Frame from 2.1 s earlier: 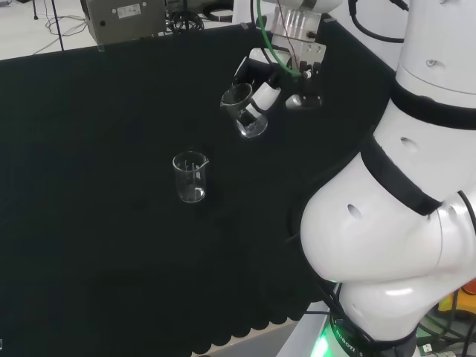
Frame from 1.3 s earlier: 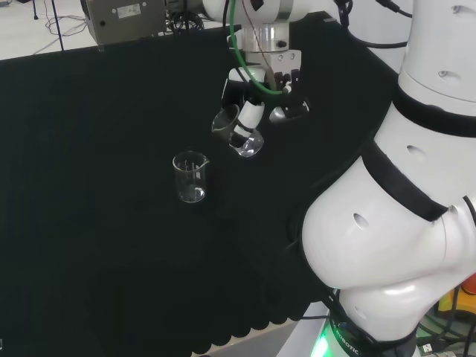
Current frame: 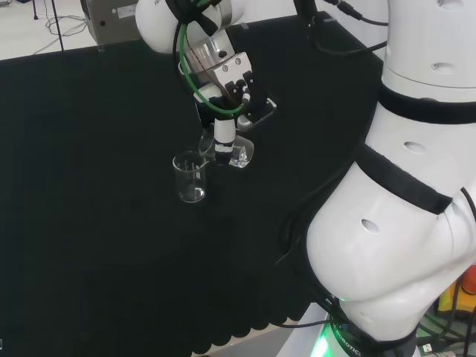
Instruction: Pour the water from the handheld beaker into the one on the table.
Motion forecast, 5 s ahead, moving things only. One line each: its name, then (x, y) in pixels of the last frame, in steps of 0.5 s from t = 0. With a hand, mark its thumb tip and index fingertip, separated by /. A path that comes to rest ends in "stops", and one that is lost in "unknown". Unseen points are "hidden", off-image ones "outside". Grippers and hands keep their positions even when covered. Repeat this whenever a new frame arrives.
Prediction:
clear glass beaker: (226, 147) (225, 146) (224, 146) (222, 144) (219, 143) (216, 143) (215, 143) (214, 143) stops
robot hand: (222, 161)/(217, 135) (222, 160)/(216, 134) (220, 159)/(214, 133) (219, 158)/(213, 132) (215, 158)/(210, 132) (210, 158)/(207, 132) (209, 159)/(206, 132) (208, 160)/(204, 132) stops

